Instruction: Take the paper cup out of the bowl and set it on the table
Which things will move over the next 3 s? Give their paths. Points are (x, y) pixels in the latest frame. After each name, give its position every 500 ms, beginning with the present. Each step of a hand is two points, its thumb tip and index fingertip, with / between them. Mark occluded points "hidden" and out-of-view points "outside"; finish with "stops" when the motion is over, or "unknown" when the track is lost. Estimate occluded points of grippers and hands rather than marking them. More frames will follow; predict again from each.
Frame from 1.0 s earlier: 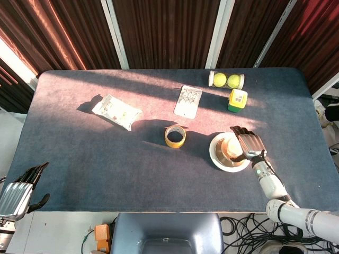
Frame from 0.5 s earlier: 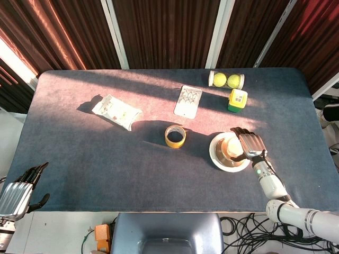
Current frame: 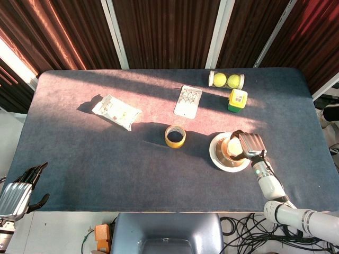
white paper cup: (235, 148) (236, 150) (230, 150) (212, 163) (200, 169) stops
right hand: (231, 157)/(231, 138) (232, 156)/(234, 142) (223, 156)/(226, 141) (206, 170)/(207, 152) (194, 176)/(194, 160) (198, 178)/(192, 155) (207, 173)/(200, 138)

